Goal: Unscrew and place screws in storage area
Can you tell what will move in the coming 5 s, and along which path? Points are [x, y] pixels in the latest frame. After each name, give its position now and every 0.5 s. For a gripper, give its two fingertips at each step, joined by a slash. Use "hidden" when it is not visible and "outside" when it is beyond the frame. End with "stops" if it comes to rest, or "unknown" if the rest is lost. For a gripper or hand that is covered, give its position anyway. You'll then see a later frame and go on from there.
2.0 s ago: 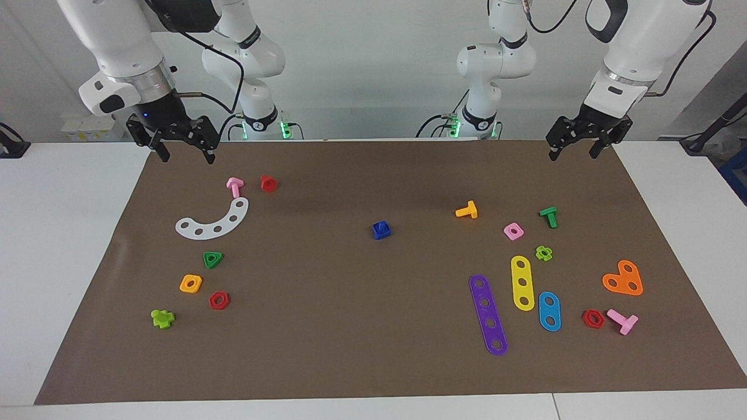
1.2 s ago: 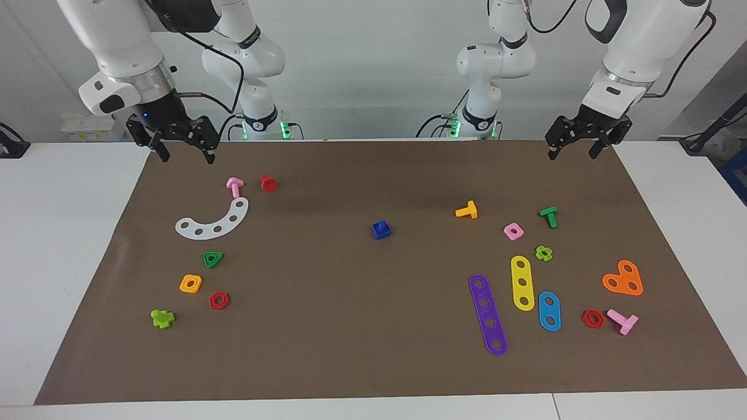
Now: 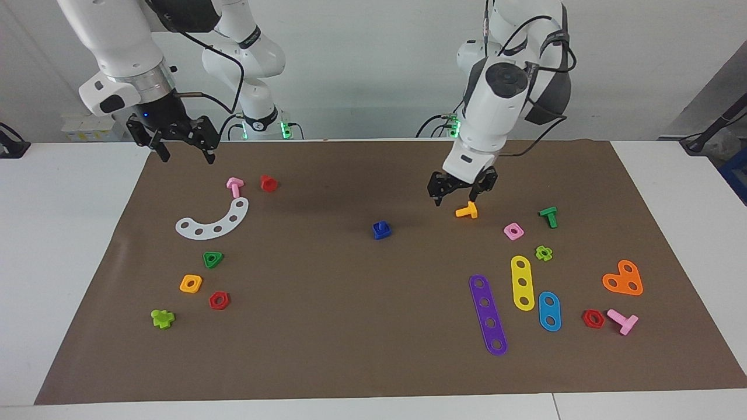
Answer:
blue square nut: [382, 229] [382, 229] [382, 229] [382, 229] [382, 229] [382, 229] [383, 227] [398, 231] [455, 241] [474, 245] [474, 244]
robot's left gripper: [440, 202]/[472, 199] [393, 225]/[422, 218] [372, 231]/[397, 224] [370, 235]/[391, 228] [370, 234]/[389, 228] [372, 234]/[388, 229] [374, 234]/[388, 230] [389, 233]/[403, 227] [453, 245]/[469, 242] [468, 246]/[483, 245] [468, 243]/[498, 243]

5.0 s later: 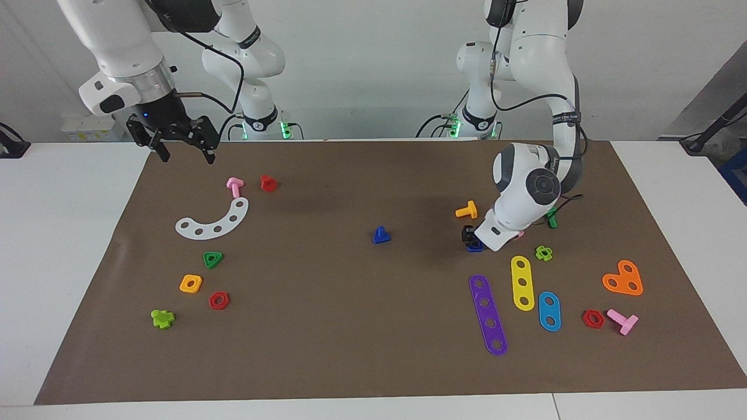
blue triangular-head screw: [381, 236] [381, 236] [381, 236] [381, 236] [381, 236] [381, 236] [381, 236] [381, 236] [365, 240] [318, 248] [251, 262]
robot's left gripper: [469, 243]/[499, 243] [529, 207]/[562, 205] [558, 155]/[593, 152] [568, 151]/[605, 147] stops
robot's right gripper: [168, 158]/[210, 160] [184, 159]/[226, 160] [264, 173]/[304, 172] [338, 199]/[373, 198] [367, 218]/[396, 216] [373, 226]/[397, 225] [371, 231]/[392, 230] [378, 232]/[384, 232] [353, 237]/[359, 238] [282, 251]/[289, 252] [239, 258]/[246, 258]

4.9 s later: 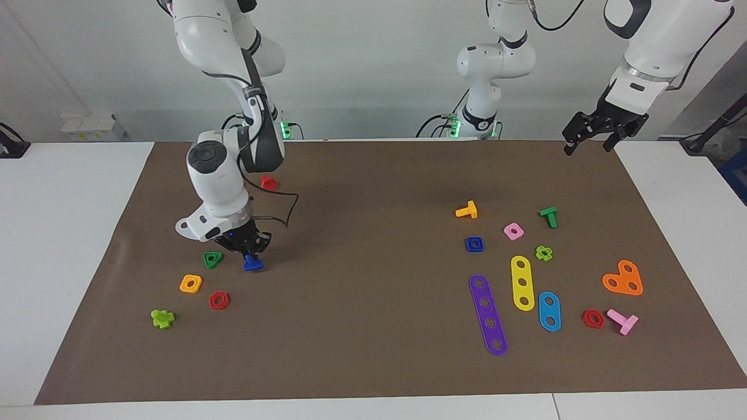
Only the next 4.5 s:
robot's right gripper: [241, 258]/[248, 258] [239, 257]/[246, 258] [234, 257]/[246, 258] [214, 246]/[248, 248] [188, 196]/[229, 199] [171, 161]/[214, 165] [172, 157]/[216, 159] stops

